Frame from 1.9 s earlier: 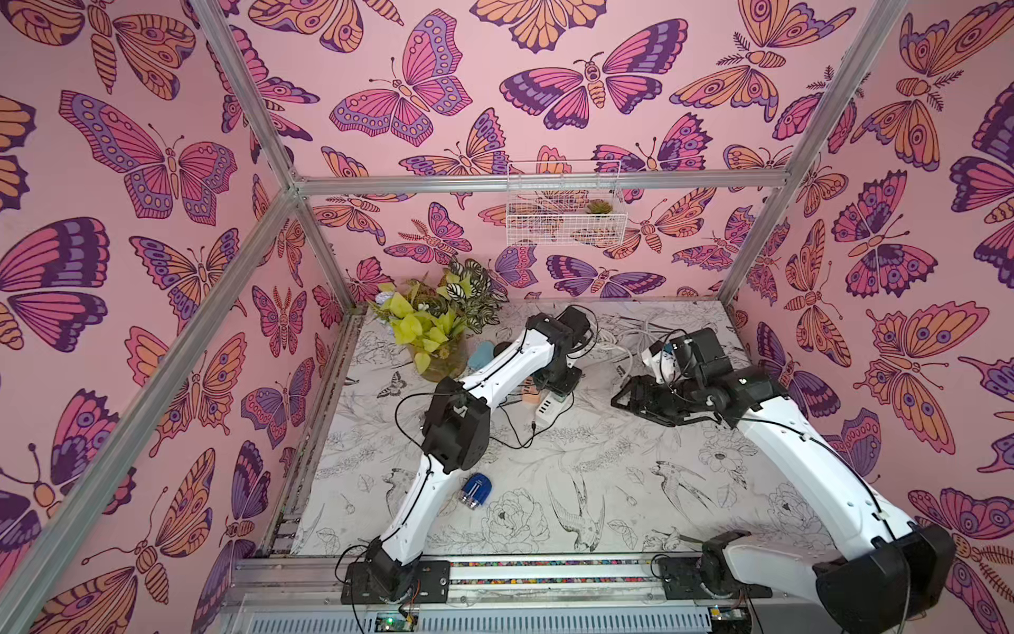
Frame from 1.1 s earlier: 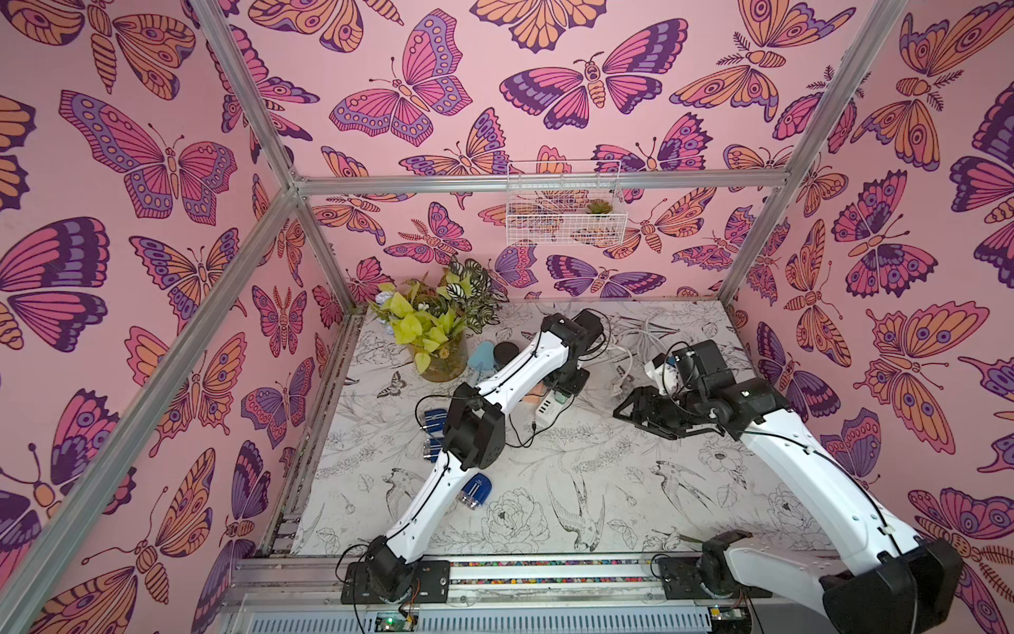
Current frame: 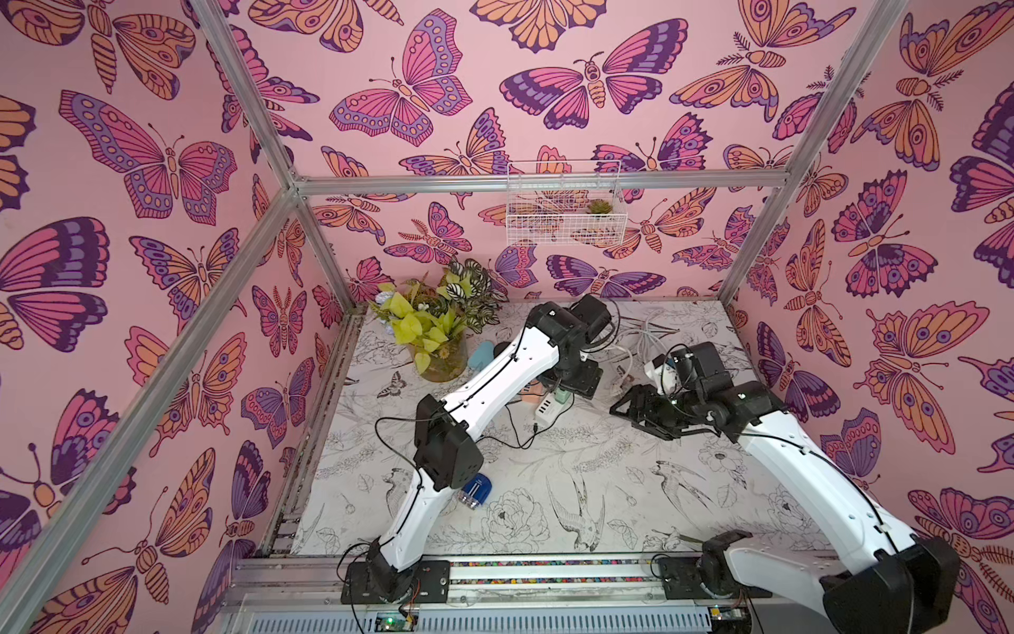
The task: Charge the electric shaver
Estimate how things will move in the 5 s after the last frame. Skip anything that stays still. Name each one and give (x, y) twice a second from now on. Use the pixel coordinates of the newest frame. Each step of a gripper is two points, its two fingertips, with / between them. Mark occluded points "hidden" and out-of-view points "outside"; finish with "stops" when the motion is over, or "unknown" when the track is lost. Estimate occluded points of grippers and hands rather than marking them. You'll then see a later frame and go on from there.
black charging cable: (509, 411) (509, 411) (509, 411) (509, 411) (510, 409) (514, 399) (519, 389) stops
robot's left gripper: (559, 384)/(590, 395) (485, 410)/(508, 402) (464, 436)/(480, 422) (462, 441)/(478, 427) (463, 441)/(478, 427) (479, 434)/(492, 416) (514, 419)/(517, 391) (538, 401)/(536, 378) (544, 395)/(542, 378) (544, 391)/(542, 379) (544, 383)/(544, 378)
robot's right gripper: (611, 410)/(631, 423) (560, 436)/(579, 436) (519, 442)/(531, 438) (508, 438)/(520, 435) (515, 439)/(516, 439) (530, 394)/(530, 395) (543, 370)/(543, 370) (545, 363)/(545, 364) stops

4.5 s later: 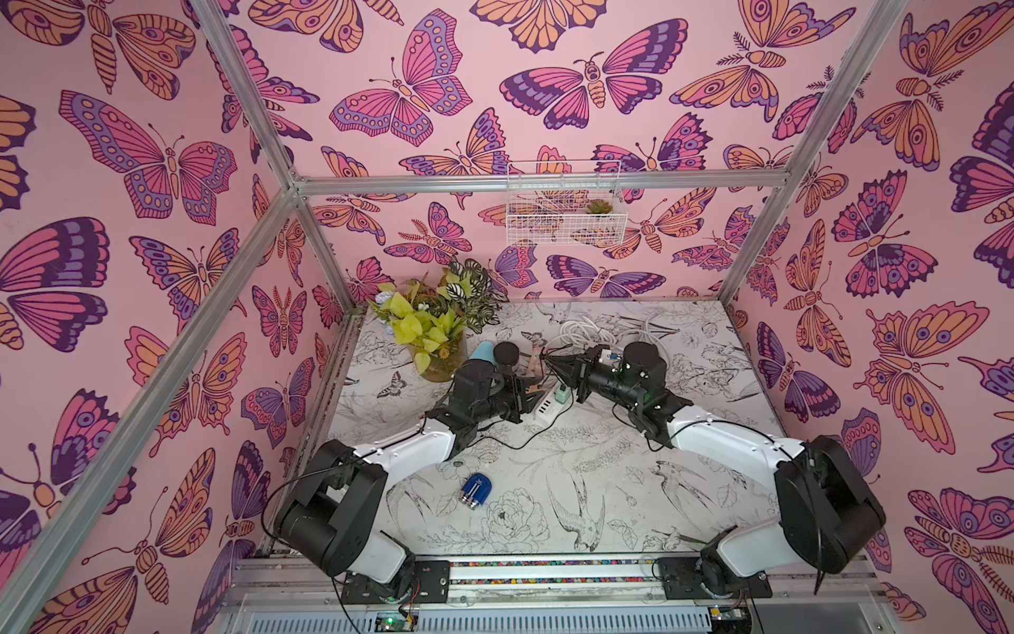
robot's left gripper: (544, 391)/(542, 379) (544, 383)/(544, 378) (542, 380)/(542, 379) (538, 380)/(538, 380) (521, 366)/(521, 365) (515, 365)/(515, 364) (515, 365)/(515, 365) (515, 366)/(515, 365) (515, 366)/(515, 365) (512, 379)/(514, 362) (497, 415)/(500, 393)
robot's right gripper: (546, 359)/(546, 360) (547, 362)/(547, 363) (556, 366)/(556, 368) (562, 369)/(561, 384) (542, 382)/(542, 403) (525, 364)/(524, 374) (520, 369)/(520, 377) (519, 372)/(519, 376) (518, 373)/(518, 376) (529, 376)/(529, 377) (547, 401)/(548, 403)

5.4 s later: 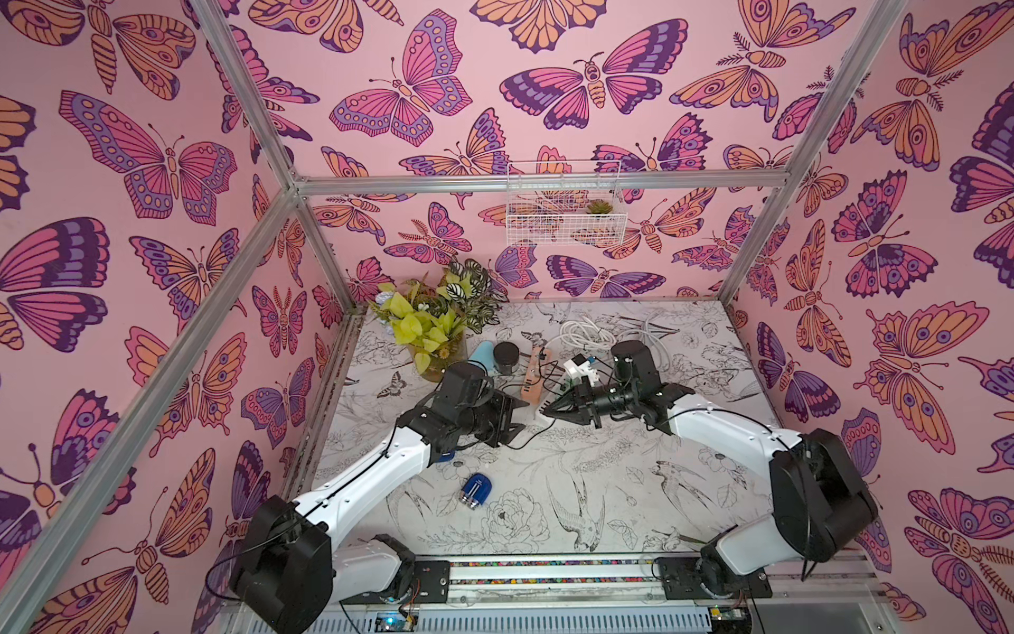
blue electric shaver: (475, 490) (475, 490) hidden (475, 490) (475, 490) (475, 490) (487, 457) (500, 433) stops
robot's left gripper: (524, 424)/(528, 404) (498, 466)/(501, 438) (487, 497)/(496, 458) (468, 498)/(473, 461) (468, 506)/(472, 474) (469, 503)/(472, 479) (481, 469)/(482, 444) (498, 446)/(501, 420) stops
robot's right gripper: (546, 412)/(546, 413) (545, 419)/(546, 419) (546, 424)/(547, 425) (546, 424)/(546, 425) (545, 422)/(546, 423) (545, 423)/(546, 424) (547, 432)/(547, 433) (533, 438)/(534, 439) (525, 432)/(525, 433) stops

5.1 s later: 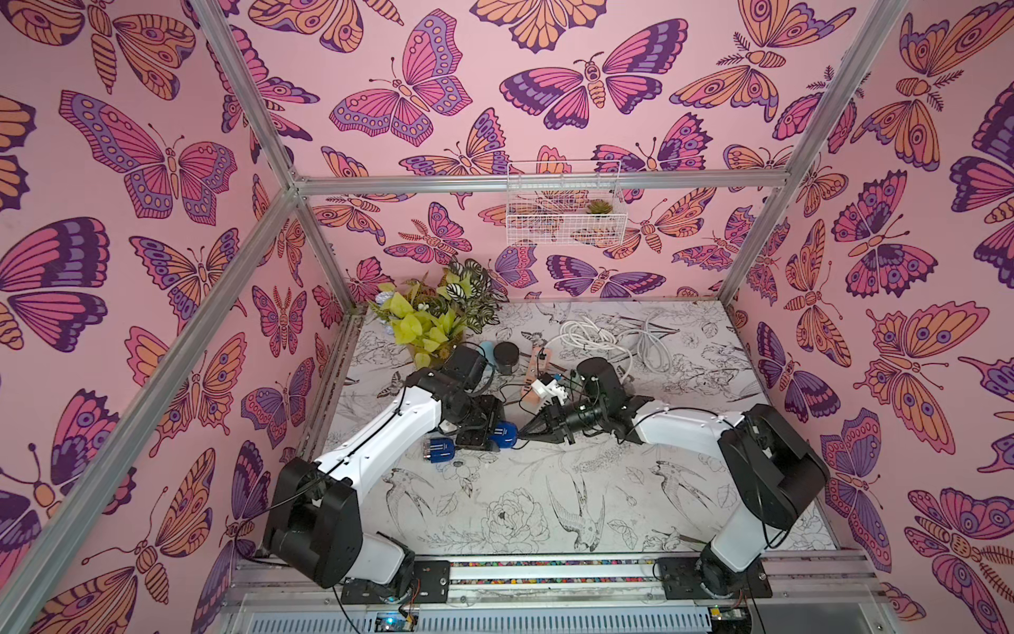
blue electric shaver: (504, 434) (504, 434) (504, 434) (504, 434) (510, 441) (499, 460) (493, 469) stops
black charging cable: (513, 398) (513, 398) (513, 398) (513, 398) (519, 403) (517, 414) stops
robot's left gripper: (499, 449)/(504, 424) (499, 450)/(505, 425) (498, 449)/(505, 425) (501, 447)/(507, 422) (504, 453)/(509, 428) (494, 471)/(497, 447) (485, 487)/(490, 463) (478, 490)/(485, 446) (385, 441)/(405, 397) (351, 445)/(392, 428) (373, 400)/(411, 390)
robot's right gripper: (520, 436)/(520, 437) (519, 437)/(520, 438) (518, 436)/(518, 437) (517, 434)/(518, 435) (518, 429)/(524, 439) (563, 425)/(576, 435) (585, 420)/(602, 433) (592, 410)/(617, 427) (682, 360)/(727, 380) (686, 406)/(729, 419) (679, 383)/(719, 393)

